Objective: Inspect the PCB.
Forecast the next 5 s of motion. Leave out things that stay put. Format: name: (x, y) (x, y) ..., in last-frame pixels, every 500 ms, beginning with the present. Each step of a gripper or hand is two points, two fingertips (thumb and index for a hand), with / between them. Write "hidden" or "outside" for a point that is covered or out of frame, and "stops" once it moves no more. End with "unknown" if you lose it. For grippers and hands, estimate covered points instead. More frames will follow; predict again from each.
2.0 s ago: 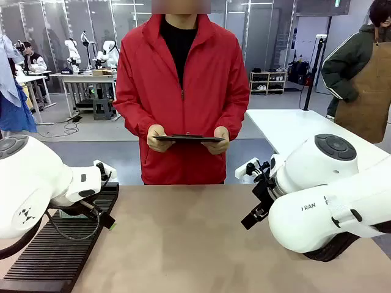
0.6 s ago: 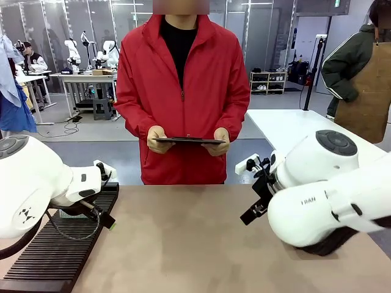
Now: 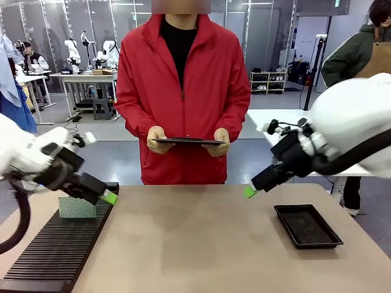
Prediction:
robot's left gripper: (115, 199)/(99, 200) (54, 183)/(53, 203) outside outside outside outside outside (23, 173)/(18, 170) (49, 187)/(43, 175) (49, 189)/(43, 177) (45, 194)/(41, 179)
robot's right gripper: (264, 190)/(247, 194) (305, 200)/(303, 188) (370, 223)/(376, 196) outside stops

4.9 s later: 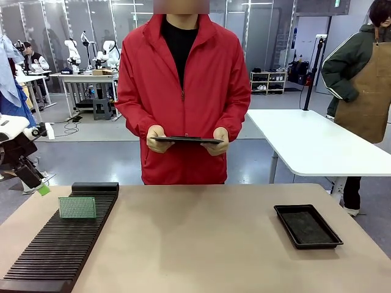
green circuit board: (77, 208) (77, 208) (77, 208) (77, 208) (77, 208) (77, 208) (77, 208) (77, 207) (76, 199) (75, 186) (86, 187)
robot's left gripper: (47, 192)/(42, 179) (47, 194)/(50, 177) (54, 198)/(64, 182) (55, 202)/(68, 188) (56, 208)/(69, 195) (63, 208)/(64, 207) (62, 209)/(63, 208) (64, 209)/(64, 208) (62, 201)/(63, 201) (59, 188)/(60, 188) (73, 196)/(73, 197)

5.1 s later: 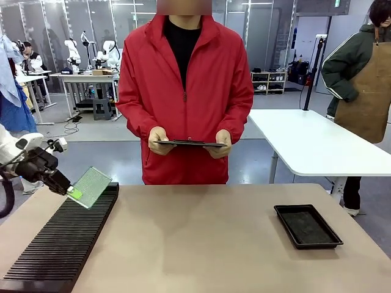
green circuit board: (89, 187) (94, 183) (95, 184) (109, 176) (123, 176) (126, 174) stops
black clipboard with paper: (190, 143) (190, 143) (190, 143) (190, 143) (190, 142) (190, 142) (190, 143) (191, 141) (197, 140) (211, 139) (218, 140)
hand on the left: (167, 140)/(177, 146) (167, 140)/(177, 146) (167, 140)/(177, 146) (167, 140)/(177, 145) (167, 140)/(177, 145) (167, 139)/(177, 145) (168, 140)/(177, 145) (169, 138)/(178, 144) (168, 137)/(178, 143) (167, 136)/(177, 143) (136, 148)/(156, 153)
hand on the right: (220, 142)/(203, 147) (220, 142)/(203, 147) (220, 142)/(203, 147) (220, 142)/(203, 146) (220, 141)/(203, 146) (220, 141)/(203, 146) (220, 141)/(204, 146) (217, 140)/(203, 145) (216, 136)/(206, 143) (225, 134)/(221, 142) (229, 133)/(225, 143)
robot's left gripper: (79, 197)/(79, 198) (87, 193)/(87, 193) (87, 194)/(87, 195) (103, 185)/(103, 185) (120, 181)/(120, 182) (122, 179)/(123, 180) stops

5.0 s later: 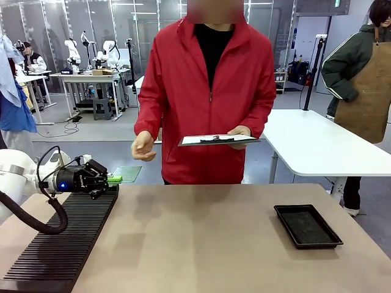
green circuit board: (126, 174) (126, 174) (126, 174) (126, 174) (127, 174) (127, 172) (130, 162) (137, 140) (156, 118) (183, 96) (193, 98)
black clipboard with paper: (218, 140) (211, 132) (205, 130) (198, 128) (193, 127) (193, 131) (194, 136) (197, 140) (196, 139) stops
hand on the left: (136, 148)/(156, 153) (124, 161)/(144, 168) (126, 163)/(137, 169) (127, 166)/(130, 171) (129, 167)/(124, 172) (130, 165)/(124, 169) (134, 155)/(127, 160) (142, 133)/(133, 142) (155, 112)/(149, 121) (172, 92)/(172, 98) (180, 100)/(180, 104)
hand on the right: (229, 133)/(225, 143) (221, 128)/(216, 136) (216, 126)/(210, 134) (212, 124)/(204, 132) (209, 123)/(201, 131) (209, 127)/(205, 135) (209, 129)/(208, 138) (211, 131)/(210, 141) (211, 131)/(210, 141) (210, 129)/(208, 138) (212, 129)/(211, 140)
robot's left gripper: (122, 179)/(122, 179) (122, 179)/(122, 179) (122, 179)/(122, 179) (122, 179)/(122, 179) (122, 179)/(122, 179) (119, 170)/(121, 187) (117, 168)/(120, 189) (115, 166)/(119, 191) stops

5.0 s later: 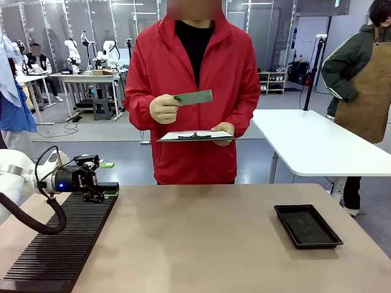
green circuit board: (193, 98) (194, 103) (197, 98) (197, 104) (199, 108) (201, 109) (214, 96) (217, 88) (225, 118) (225, 130) (223, 136)
black clipboard with paper: (196, 136) (197, 136) (197, 137) (197, 138) (197, 138) (198, 137) (207, 137) (215, 135) (214, 139) (212, 142) (211, 145)
hand on the left: (180, 100)/(180, 104) (180, 102)/(182, 107) (183, 99)/(187, 102) (183, 100)/(187, 107) (184, 103)/(187, 110) (185, 105)/(189, 110) (201, 103)/(206, 105) (207, 93)/(220, 98) (217, 113)/(217, 123) (217, 123)/(214, 134) (216, 129)/(212, 140)
hand on the right: (212, 129)/(211, 140) (213, 129)/(212, 140) (213, 130)/(212, 141) (213, 130)/(213, 141) (213, 131)/(213, 142) (214, 131)/(214, 141) (220, 130)/(219, 141) (226, 129)/(223, 139) (223, 133)/(219, 143) (223, 135)/(219, 146) (224, 137)/(220, 149)
robot's left gripper: (114, 166)/(118, 191) (67, 171)/(73, 199) outside/(9, 220) outside stops

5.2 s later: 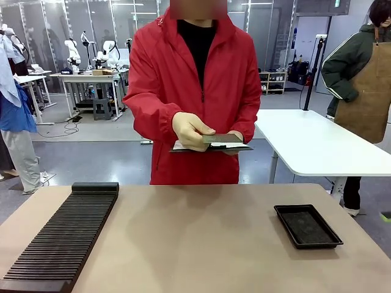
robot's right gripper: (385, 217)/outside (340, 183)/(345, 138) (297, 161)/(298, 114) (259, 162)/(255, 116) (241, 157)/(239, 114) (227, 153)/(225, 116) (220, 143)/(220, 123) (218, 133)/(218, 131) stops

